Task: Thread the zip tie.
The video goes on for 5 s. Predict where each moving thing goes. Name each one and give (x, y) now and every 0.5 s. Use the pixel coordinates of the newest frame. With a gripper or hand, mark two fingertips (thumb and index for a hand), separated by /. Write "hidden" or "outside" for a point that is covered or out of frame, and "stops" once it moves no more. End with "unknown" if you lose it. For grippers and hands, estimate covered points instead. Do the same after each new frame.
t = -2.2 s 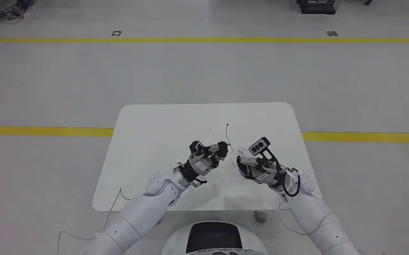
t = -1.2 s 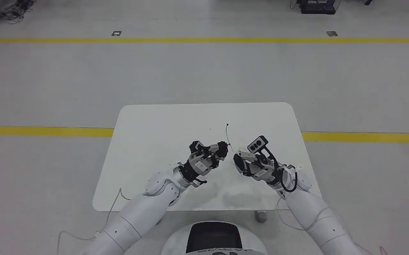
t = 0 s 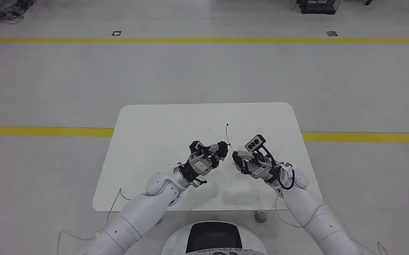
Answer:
black zip tie: (228, 138) (228, 138) (228, 138) (228, 138) (228, 138) (228, 138) (230, 139) (231, 142) (231, 143) stops

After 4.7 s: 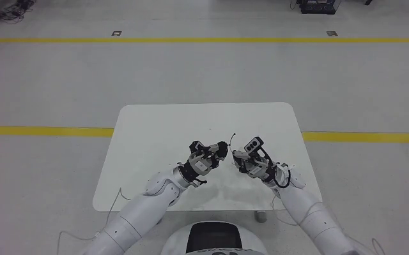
black zip tie: (231, 145) (231, 146) (230, 147) (230, 148) (229, 148) (229, 149) (228, 150) (227, 152) (226, 153) (226, 153) (229, 153)
robot's right gripper: (233, 153)/(232, 154) (232, 154)/(232, 154) (231, 155)/(230, 155) (230, 156)/(230, 156) (229, 157)/(229, 157) (228, 158)/(228, 158) (226, 159)/(226, 159) (225, 159)/(225, 160) stops

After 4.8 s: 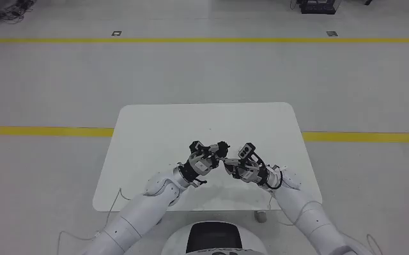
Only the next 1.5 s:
black zip tie: (226, 154) (235, 153) (239, 153) (241, 152)
robot's right gripper: (223, 161)/(223, 161) (223, 162)/(222, 162) (229, 150)/(217, 171) (243, 143)/(225, 169)

